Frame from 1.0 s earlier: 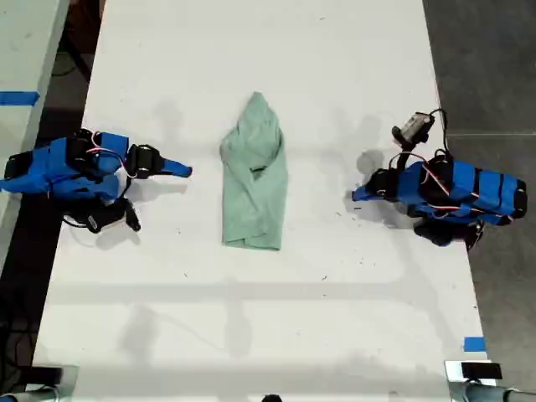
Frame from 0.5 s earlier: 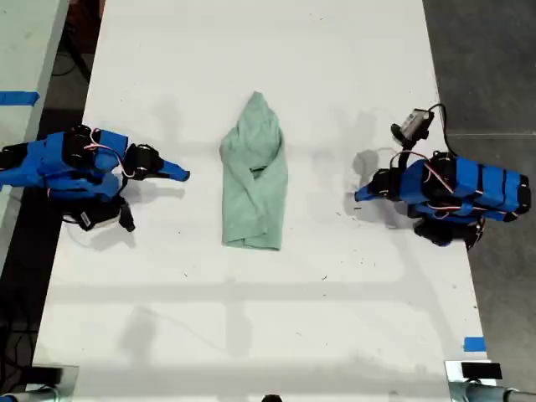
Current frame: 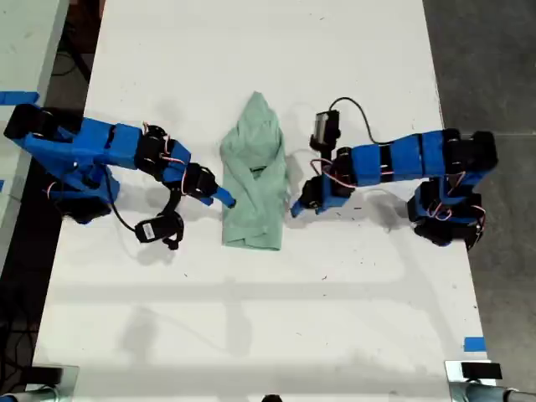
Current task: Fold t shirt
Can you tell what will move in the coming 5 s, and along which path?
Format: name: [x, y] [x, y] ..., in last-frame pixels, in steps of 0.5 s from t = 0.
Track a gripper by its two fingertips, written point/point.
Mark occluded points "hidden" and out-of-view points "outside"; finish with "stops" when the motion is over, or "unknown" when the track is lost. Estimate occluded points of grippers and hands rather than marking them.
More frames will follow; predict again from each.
green t-shirt: [254, 177] [254, 177] [256, 177] [258, 177] [257, 174] [256, 154] [256, 146] stops
robot's left gripper: [220, 200]/[231, 201] [226, 214]/[240, 216] [235, 216]/[235, 216] [237, 223]/[251, 224] [248, 227]/[249, 227] [243, 152]/[244, 152] [216, 59]/[226, 52] [196, 96]/[196, 95] [151, 172]/[151, 171] [189, 172]/[194, 166] [189, 172]/[194, 169]
robot's right gripper: [316, 205]/[328, 206] [277, 213]/[295, 213] [273, 215]/[276, 215] [274, 216]/[277, 216] [272, 218]/[274, 218] [261, 149]/[264, 150] [309, 71]/[326, 87] [329, 122]/[331, 123] [362, 198]/[363, 199] [363, 225]/[373, 223] [362, 226]/[371, 223]

